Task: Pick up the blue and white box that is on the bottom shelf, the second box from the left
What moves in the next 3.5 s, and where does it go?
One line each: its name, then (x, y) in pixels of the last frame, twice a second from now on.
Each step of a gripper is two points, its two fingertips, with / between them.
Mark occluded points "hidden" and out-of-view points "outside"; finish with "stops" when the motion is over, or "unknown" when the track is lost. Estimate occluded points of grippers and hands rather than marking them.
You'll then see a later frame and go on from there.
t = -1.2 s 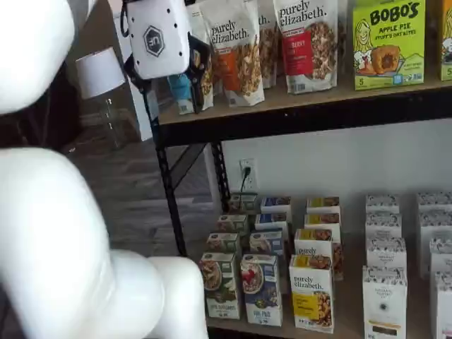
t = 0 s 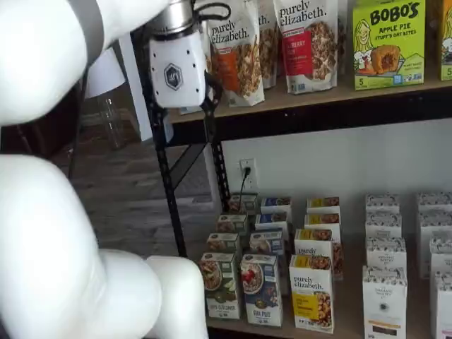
gripper: (170, 134)/(209, 134) (183, 165)/(219, 165) (192, 193)/(226, 193) (200, 222)/(231, 223) (206, 240)/(236, 242) (209, 250)/(237, 253) (213, 255)/(241, 257) (217, 260)/(244, 262)

